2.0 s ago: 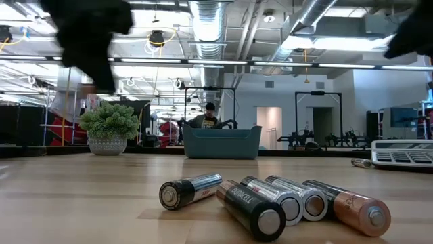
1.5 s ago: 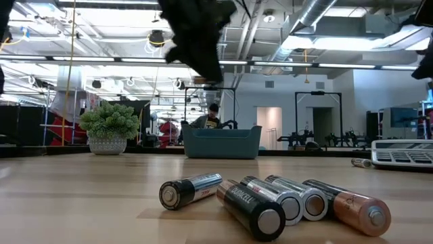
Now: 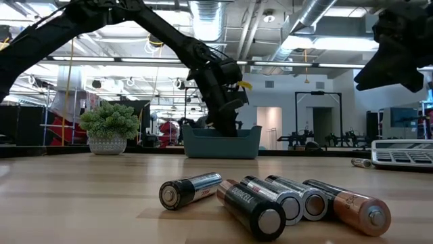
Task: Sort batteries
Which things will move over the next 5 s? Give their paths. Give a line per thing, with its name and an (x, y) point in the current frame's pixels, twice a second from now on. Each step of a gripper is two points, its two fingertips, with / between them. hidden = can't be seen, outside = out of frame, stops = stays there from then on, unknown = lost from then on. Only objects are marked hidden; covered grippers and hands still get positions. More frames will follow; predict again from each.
black and copper battery: hidden hidden hidden hidden hidden hidden hidden hidden hidden (48, 99) (160, 101)
robot's left gripper: (233, 141)/(235, 141) (231, 112)/(233, 111) (205, 74)/(207, 72) (104, 80)/(108, 77) (4, 91)/(4, 89) outside outside outside outside (65, 103)/(66, 102) (183, 91)/(185, 90)
robot's right gripper: (355, 80)/(357, 88) (353, 82)/(356, 89) (353, 82)/(356, 89) (357, 83)/(358, 89) (352, 72)/(352, 79) (342, 67)/(344, 75) (337, 67)/(340, 76) (337, 65)/(339, 74) (337, 66)/(339, 74) stops

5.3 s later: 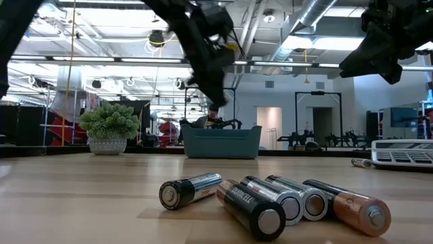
robot's left gripper: (220, 105)/(221, 105) (228, 147)/(228, 147) (227, 147)/(229, 147) (224, 141)/(227, 141) (221, 88)/(225, 85) (233, 86)/(239, 80) (183, 111)/(191, 105) (122, 94)/(122, 85) (103, 83)/(100, 78) (97, 87)/(96, 84) (97, 87)/(96, 84)
robot's right gripper: (340, 68)/(341, 75) (333, 69)/(336, 77) (327, 70)/(331, 77) (328, 70)/(331, 78) (328, 71)/(332, 79) (328, 70)/(331, 82) (323, 90)/(330, 103) (325, 128)/(343, 135) (344, 152)/(366, 153) (347, 176)/(365, 175) (350, 165)/(351, 165)

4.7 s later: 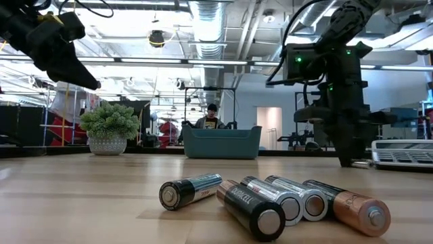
silver battery: (359, 163) (361, 152) (380, 127) hidden hidden hidden hidden hidden hidden hidden hidden
robot's left gripper: (97, 87)/(96, 84) (102, 79)/(99, 76) (97, 69)/(89, 64) stops
robot's right gripper: (352, 174)/(360, 173) (348, 155)/(350, 155) (357, 133)/(359, 134) (428, 69)/(430, 70) outside outside outside outside outside/(427, 0) (269, 36)/(271, 51) (217, 82)/(204, 86)

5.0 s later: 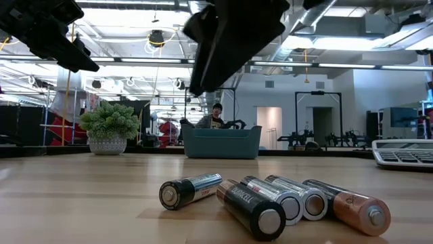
silver Energizer battery: (191, 190) (191, 190) (198, 190) (204, 190) (209, 190) (211, 187) (218, 182) (306, 49) hidden hidden hidden
black and copper Duracell battery: (250, 209) (250, 209) (251, 209) (251, 209) (254, 211) (212, 211) (184, 206) (172, 204) (175, 205) stops
silver Energizer battery: (297, 197) (297, 197) (297, 197) (297, 197) (298, 197) (321, 197) (350, 197) (372, 197) (367, 197) (361, 197) (368, 197)
black and copper Duracell battery: (347, 207) (347, 207) (347, 207) (347, 207) (348, 207) (375, 206) (409, 205) (432, 205) hidden hidden hidden
robot's right gripper: (217, 82)/(204, 86) (233, 147)/(201, 139) (213, 156)/(189, 151) (211, 160)/(187, 155) (225, 145)/(200, 145) (230, 188)/(206, 180) (228, 181)/(226, 181) (312, 55)/(311, 55) outside outside outside

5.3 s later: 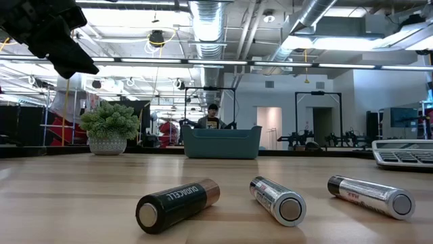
silver Energizer battery: (371, 197) (378, 197) (381, 197) stops
robot's left gripper: (97, 72)/(92, 65) (106, 76)/(103, 71) (128, 57)/(122, 54) (99, 71)/(101, 67) (75, 76)/(79, 74) (15, 62)/(30, 57) outside outside outside outside outside
robot's right gripper: outside outside outside outside outside outside (428, 44)/(419, 60) (421, 43)/(412, 59) (420, 31)/(410, 50) (405, 39)/(399, 56) (403, 44)/(397, 60)

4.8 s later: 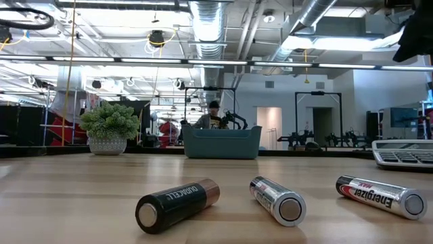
robot's left gripper: outside outside outside (152, 70)/(154, 70) (199, 102)/(200, 101) (209, 141)/(209, 141) (205, 150)/(206, 150) (212, 122)/(215, 120) (226, 77)/(230, 73) (226, 85)/(233, 81) (139, 90)/(140, 86)
robot's right gripper: (403, 44)/(397, 60) (404, 44)/(397, 60) (404, 45)/(397, 60) (387, 52)/(385, 65) (354, 66)/(363, 76) (331, 70)/(342, 80) (330, 71)/(341, 81) (333, 74)/(343, 83) (331, 85)/(341, 92) (328, 93)/(335, 101) (271, 70)/(284, 81)

